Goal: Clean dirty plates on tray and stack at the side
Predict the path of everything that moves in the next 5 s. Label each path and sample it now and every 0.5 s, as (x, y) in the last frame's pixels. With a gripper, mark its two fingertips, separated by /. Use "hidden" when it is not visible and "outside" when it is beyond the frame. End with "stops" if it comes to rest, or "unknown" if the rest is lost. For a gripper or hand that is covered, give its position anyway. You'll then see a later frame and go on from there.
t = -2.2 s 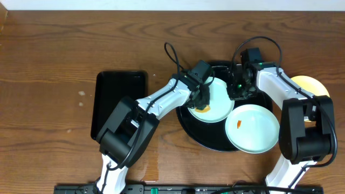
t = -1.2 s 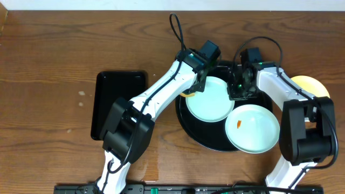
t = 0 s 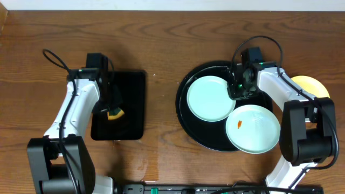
yellow and green sponge: (115, 112) (119, 119) stops
pale green plate: (211, 99) (212, 98) (213, 97) (213, 97) (215, 95) (223, 89) (231, 83) (232, 78) (231, 75) (231, 76) (231, 80)
robot's left gripper: (109, 109)/(113, 108) (105, 116)/(124, 110) stops
robot's right gripper: (230, 95)/(233, 95) (237, 93)/(237, 93) (241, 78)/(242, 78) (236, 93)/(241, 93) (236, 92)/(236, 92) (251, 75)/(251, 75) (251, 72)/(251, 72) (244, 67)/(244, 67) (243, 66)/(243, 66) (243, 66)/(243, 66) (244, 74)/(244, 74)

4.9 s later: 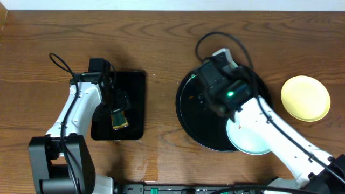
pale green plate: (231, 80) (254, 78) (296, 82) (308, 94) (305, 97) stops
pale green plate: (254, 130) (254, 130) (254, 130) (254, 130) (254, 130) (253, 130) (250, 127) (247, 115) (244, 106) stops
robot's right gripper: (241, 73)/(241, 73) (277, 78)/(277, 78) (332, 100)/(332, 100) (331, 108)/(332, 110) (306, 93)/(312, 100) (270, 116)/(283, 121) (276, 133)/(276, 133) (267, 111)/(267, 111) (257, 100)/(258, 100) (246, 116)/(255, 120) (245, 125)/(250, 129)

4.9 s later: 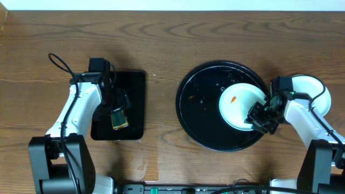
yellow and green sponge: (119, 120) (119, 120) (119, 120) (119, 120) (119, 120) (119, 120) (119, 120) (119, 120) (121, 120) (124, 122) (127, 111)
pale green plate: (244, 107) (245, 109) (245, 110) (245, 110) (239, 105) (231, 109) stops
robot's left gripper: (104, 116)/(125, 109) (104, 116)/(125, 109) (104, 116)/(125, 109) (104, 116)/(125, 109) (104, 116)/(125, 109) (104, 116)/(125, 109) (104, 115)/(125, 108) (104, 116)/(125, 108) (116, 120)/(121, 118) (120, 123)/(121, 122) (123, 108)/(124, 108)
robot's right gripper: (245, 122)/(251, 127) (249, 119)/(249, 119) (237, 120)/(244, 124) (241, 128)/(248, 135) (255, 122)/(256, 122) (252, 116)/(252, 116) (249, 121)/(250, 122) (248, 113)/(255, 117) (249, 103)/(258, 107) (249, 103)/(258, 106) (258, 100)/(268, 103)

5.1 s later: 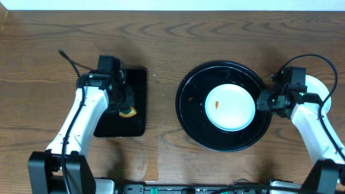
yellow and green sponge: (127, 109) (173, 92) (203, 91) (212, 97) (221, 103) (222, 104) (217, 101) (215, 92) (199, 86) (187, 90) (157, 90)
robot's left gripper: (125, 105)/(127, 105) (169, 84)/(170, 84) (209, 94)/(211, 94) (217, 111)/(218, 111) (226, 103)/(228, 103) (222, 106)/(223, 107) (209, 99)/(210, 99) (199, 88)/(201, 89) (189, 83)/(190, 84) (185, 85)/(187, 85) (158, 89)/(159, 89)
robot's right gripper: (258, 101)/(268, 104) (247, 105)/(254, 106) (251, 107)/(251, 107) (250, 108)/(250, 108) (250, 108)/(250, 108) (250, 109)/(250, 109) (249, 109)/(249, 109) (247, 110)/(247, 110) (248, 111)/(248, 111) (257, 109)/(257, 109) (252, 109)/(255, 109)

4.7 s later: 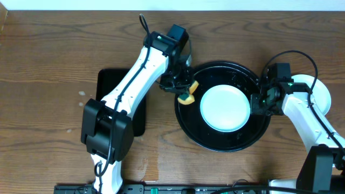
yellow and green sponge: (188, 93) (131, 88) (121, 113) stops
pale green plate: (225, 108) (225, 108) (225, 108) (225, 108) (229, 107) (236, 99) (237, 88) (234, 84) stops
robot's left gripper: (184, 93)/(186, 93) (126, 86)/(127, 86) (114, 107)/(124, 105) (107, 108)/(128, 104) stops
robot's right gripper: (256, 109)/(256, 109) (246, 108)/(256, 109) (243, 112)/(251, 113) (247, 111)/(247, 111) (253, 100)/(253, 100) (264, 85)/(264, 85) (258, 76)/(258, 76) (250, 73)/(250, 73) stops

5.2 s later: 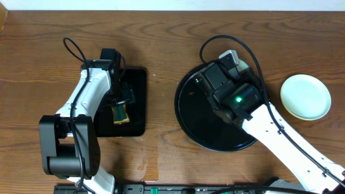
pale green plate: (234, 84) (236, 91) (274, 87) (310, 86) (306, 95) stops
robot's right gripper: (250, 74)/(250, 74) (250, 75)/(250, 75) (279, 80)/(279, 80) (338, 100)/(338, 100) (330, 97)/(337, 106) (278, 75)/(288, 79) (224, 91)/(247, 82) (248, 103)/(279, 91) (251, 111)/(283, 104) (244, 114)/(273, 108) (242, 114)/(270, 108)

